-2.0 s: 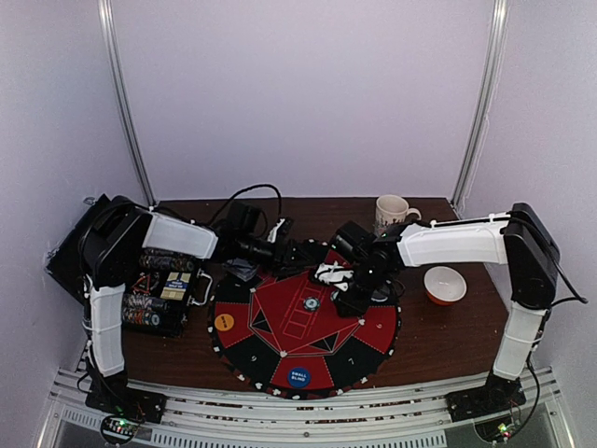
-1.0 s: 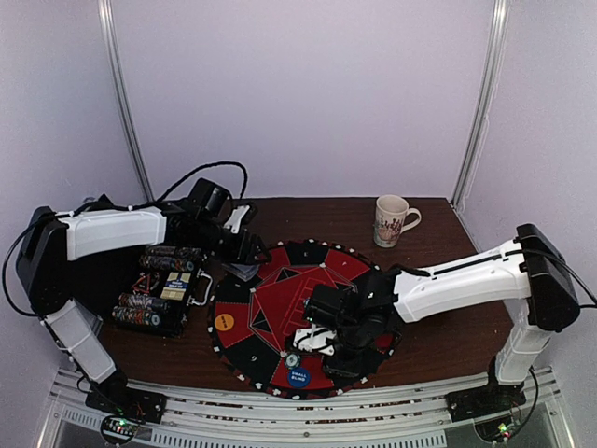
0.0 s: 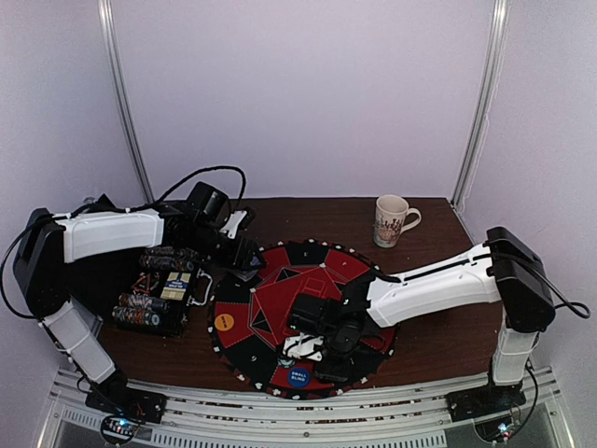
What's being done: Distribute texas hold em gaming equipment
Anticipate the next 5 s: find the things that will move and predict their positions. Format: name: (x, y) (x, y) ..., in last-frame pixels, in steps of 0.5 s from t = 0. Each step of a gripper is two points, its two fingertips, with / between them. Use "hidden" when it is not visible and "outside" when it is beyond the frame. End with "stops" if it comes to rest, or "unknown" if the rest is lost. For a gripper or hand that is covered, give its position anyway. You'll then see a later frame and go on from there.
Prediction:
green and white poker chip: (286, 358) (286, 358) (286, 358) (286, 358) (286, 358) (285, 363) (284, 371) stops
green and white poker chip: hidden hidden hidden hidden (307, 311) (293, 327) (273, 351) (274, 351) (275, 361) hidden hidden
left gripper: (254, 270)/(265, 262) (252, 273)/(263, 266) (247, 268)/(259, 261) (242, 296)/(257, 289) (239, 317)/(256, 312) (232, 318)/(251, 313) (227, 323)/(248, 317) (251, 341)/(270, 336) (259, 363)/(280, 357) (252, 374)/(274, 369) (246, 388)/(270, 383)
right gripper: (315, 375)/(341, 382) (314, 376)/(340, 383) (301, 366)/(328, 375) (299, 309)/(319, 319) (301, 305)/(315, 314) (293, 328)/(307, 336) (282, 356)/(297, 362) (305, 323)/(326, 329) (316, 308)/(340, 314) stops

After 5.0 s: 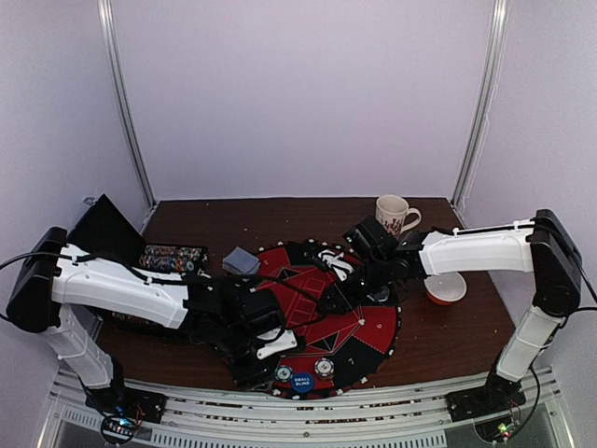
left gripper: (246, 388)/(270, 383) (247, 387)/(270, 382) (247, 386)/(270, 381) (247, 388)/(270, 383) (246, 391)/(270, 386) (247, 394)/(271, 389) (247, 399)/(272, 395) (245, 408)/(272, 404) stops

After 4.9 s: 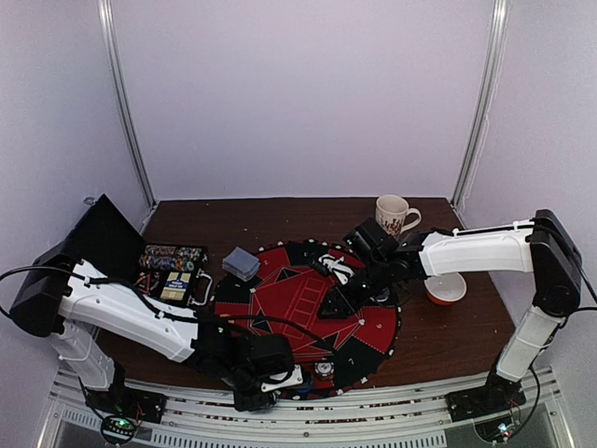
left gripper: (243, 411)/(272, 406) (243, 411)/(273, 407) (247, 414)/(276, 408) (246, 410)/(276, 404) (243, 406)/(271, 398) (257, 392)/(282, 382) (264, 388)/(287, 378) (267, 371)/(291, 361) (227, 328)/(248, 319) (133, 299)/(155, 297) (133, 308)/(156, 306)
right gripper: (317, 315)/(342, 317) (317, 315)/(342, 317) (318, 316)/(343, 318) (318, 316)/(343, 318) (318, 316)/(343, 318) (318, 316)/(343, 318) (318, 317)/(343, 319) (326, 304)/(350, 307) (340, 274)/(361, 282) (349, 259)/(368, 268) (348, 259)/(368, 268)

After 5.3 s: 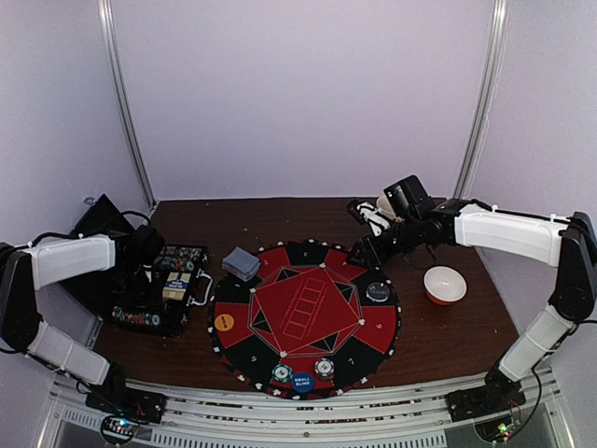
blue and green poker chip stack: (152, 319) (152, 319) (152, 319) (150, 318) (180, 301) (211, 284) (242, 266) (246, 267) (247, 269) (250, 273) (253, 277)
left gripper: (133, 309)/(157, 308) (137, 310)/(161, 309) (140, 311)/(164, 310) (138, 316)/(161, 315) (172, 303)/(191, 298) (206, 289)/(221, 280) (241, 274)/(251, 262) (245, 272)/(251, 258) (246, 272)/(251, 258) (249, 276)/(254, 263) (252, 279)/(257, 267)
right gripper: (347, 259)/(368, 268) (347, 260)/(368, 268) (346, 260)/(368, 269) (345, 261)/(367, 270) (316, 269)/(340, 277) (286, 276)/(312, 285) (256, 284)/(284, 293) (244, 281)/(269, 287) (239, 278)/(261, 283) (243, 279)/(262, 285) (246, 280)/(262, 287)

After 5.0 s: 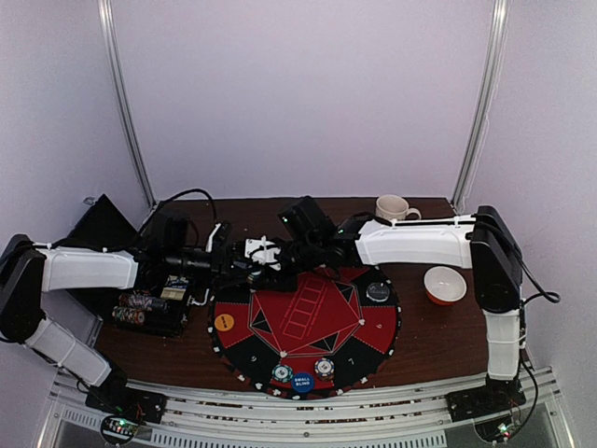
blue and green poker chip stack: (253, 277) (253, 283) (249, 293) (234, 316) (230, 327) stops
left gripper: (252, 279)/(257, 267) (243, 276)/(247, 265) (228, 272)/(233, 261) (205, 269)/(210, 257) (202, 272)/(207, 258) (201, 271)/(206, 257) (201, 271)/(206, 257) (200, 273)/(206, 259) (199, 283)/(208, 272) (198, 293)/(210, 284) (214, 313)/(232, 310)
right gripper: (246, 280)/(262, 287) (247, 288)/(262, 297) (245, 300)/(258, 310) (231, 322)/(246, 333) (226, 332)/(242, 343) (225, 332)/(242, 343) (225, 332)/(242, 343) (227, 329)/(244, 339) (235, 310)/(258, 321) (244, 291)/(272, 303) (277, 270)/(308, 285)

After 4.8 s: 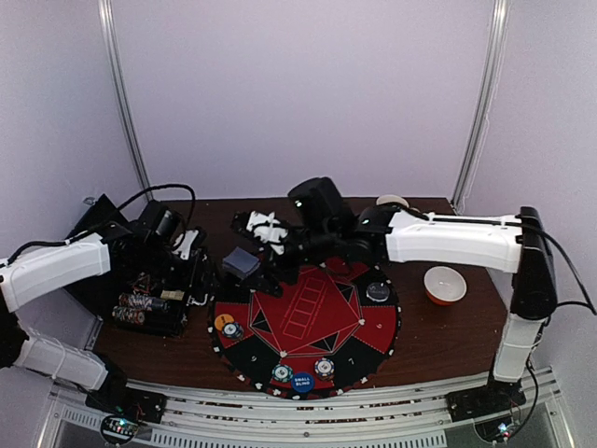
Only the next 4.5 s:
left gripper: (198, 299)/(211, 290) (225, 324)/(244, 326) (225, 333)/(244, 337) (224, 331)/(243, 336) (224, 331)/(243, 337) (223, 331)/(242, 336) (226, 328)/(245, 333) (238, 307)/(255, 309) (229, 272)/(244, 271) (216, 230)/(230, 228)
right gripper: (248, 282)/(279, 294) (296, 264)/(328, 280) (304, 270)/(334, 287) (308, 269)/(337, 286) (308, 266)/(339, 284) (308, 266)/(339, 284) (313, 262)/(343, 280) (327, 239)/(355, 258) (353, 222)/(378, 246) (362, 229)/(389, 254)

